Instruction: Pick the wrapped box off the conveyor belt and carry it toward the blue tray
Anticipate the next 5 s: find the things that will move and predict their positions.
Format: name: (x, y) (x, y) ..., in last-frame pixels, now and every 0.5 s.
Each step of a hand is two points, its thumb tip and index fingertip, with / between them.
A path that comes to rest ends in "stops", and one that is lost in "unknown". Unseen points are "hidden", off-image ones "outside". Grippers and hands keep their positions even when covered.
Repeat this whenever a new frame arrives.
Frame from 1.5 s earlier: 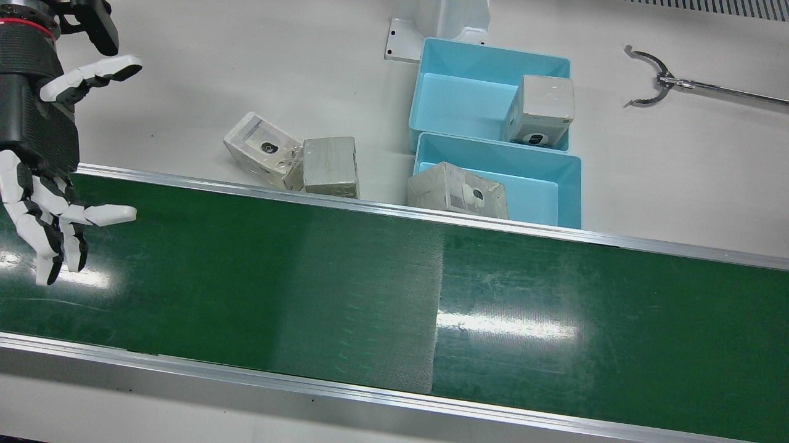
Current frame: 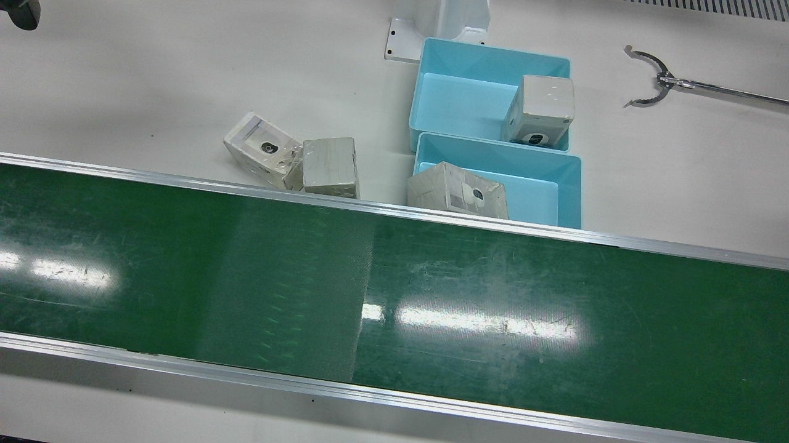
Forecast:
plastic-wrapped white box: hidden hidden hidden hidden (788, 337) (785, 346) (780, 353) (770, 348) (760, 342) (745, 337) (726, 332)
white and black five-fingered robot hand: outside outside (143, 139)/(71, 367) (130, 135)/(83, 325) (117, 130)/(94, 283) (122, 132)/(112, 273) (132, 136)/(127, 276) (139, 143)/(133, 281) (147, 150)/(139, 286) (148, 155)/(146, 291) (153, 158)/(154, 291)

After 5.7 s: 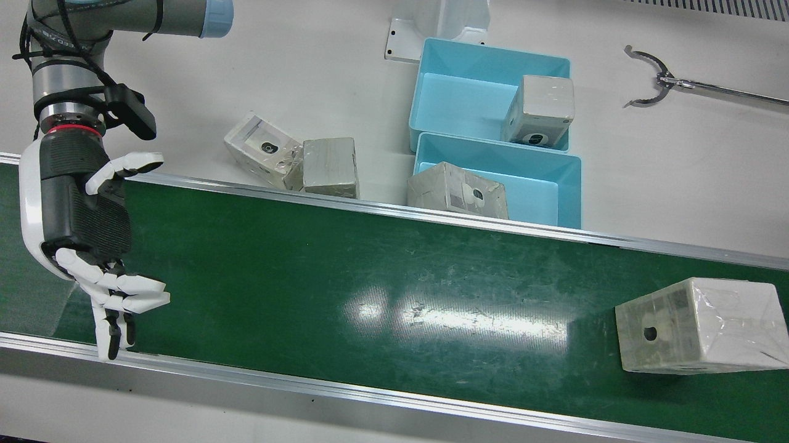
plastic-wrapped white box: (700, 326) (664, 321) (629, 316) (601, 311) (573, 308) (545, 304) (510, 298) (481, 294) (453, 290) (421, 286) (389, 282)
metal reacher claw tool: (695, 85) (702, 87) (703, 90) (677, 98) (689, 94) (771, 69) (731, 128) (723, 149) (729, 151) hidden hidden
white and black five-fingered robot hand: (163, 160)/(165, 288) (165, 159)/(167, 288) (170, 162)/(169, 290) (191, 182)/(170, 299) (206, 189)/(169, 311) (208, 173)/(164, 329) (230, 184)/(194, 322) (237, 185)/(203, 319) (241, 184)/(207, 319) (253, 187)/(222, 319) (266, 190)/(237, 320)

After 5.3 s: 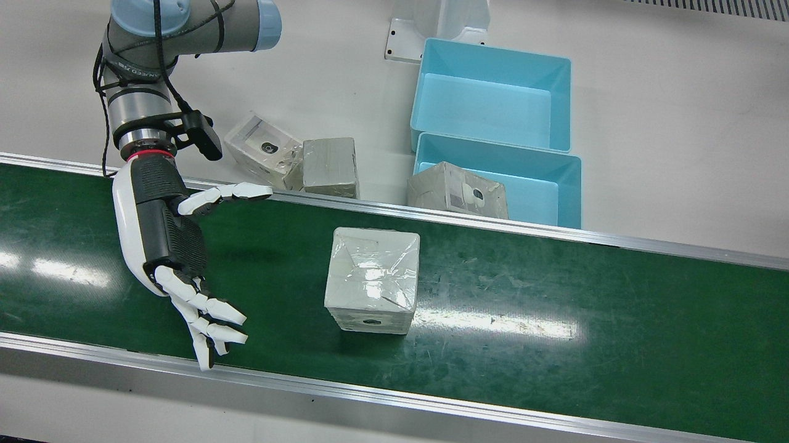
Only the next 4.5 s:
plastic-wrapped white box: (372, 279) (340, 275) (308, 272) (299, 254) (297, 233) (308, 204) (404, 121) (452, 93) (483, 86) (513, 79)
white and black five-fingered robot hand: (272, 192)/(245, 320) (274, 195)/(246, 323) (275, 199)/(246, 327) (281, 187)/(256, 307) (288, 172)/(267, 280) (307, 146)/(291, 246) (396, 56)/(384, 165) (434, 31)/(429, 139) (454, 31)/(455, 134) (473, 32)/(480, 128)

